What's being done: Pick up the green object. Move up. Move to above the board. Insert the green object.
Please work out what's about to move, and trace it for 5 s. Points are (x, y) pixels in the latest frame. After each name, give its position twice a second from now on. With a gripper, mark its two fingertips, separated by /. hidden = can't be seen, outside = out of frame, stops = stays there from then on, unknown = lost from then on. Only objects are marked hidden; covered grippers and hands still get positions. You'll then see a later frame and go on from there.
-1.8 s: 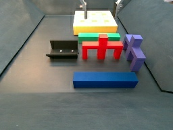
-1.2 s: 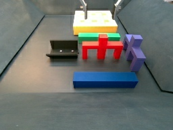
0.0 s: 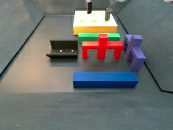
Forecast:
green bar: (99, 38) (99, 38) (99, 38) (99, 38) (99, 38) (99, 38) (100, 39) (101, 39) (100, 32) (100, 25) (101, 13)
gripper: (89, 13)/(106, 19) (92, 13)/(103, 21) (94, 21)/(99, 29) (98, 29)/(100, 37) (102, 31)/(103, 40) (100, 34)/(101, 43) (100, 36)/(101, 40) (101, 36)/(102, 40) (99, 36)/(100, 40) (100, 30)/(101, 34) (102, 7)/(104, 10)

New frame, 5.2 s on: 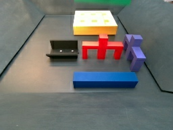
green bar: (102, 1) hidden hidden hidden hidden hidden hidden hidden hidden hidden (102, 10)
gripper: outside outside outside outside outside outside outside outside outside (98, 3)/(104, 3) (98, 9)/(104, 8)

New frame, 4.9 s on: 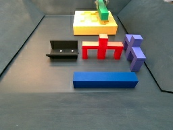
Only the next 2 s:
green bar: (102, 10) (102, 14) (101, 14) stops
gripper: (98, 8)/(104, 7) (98, 12)/(104, 11) (96, 13)/(102, 12) stops

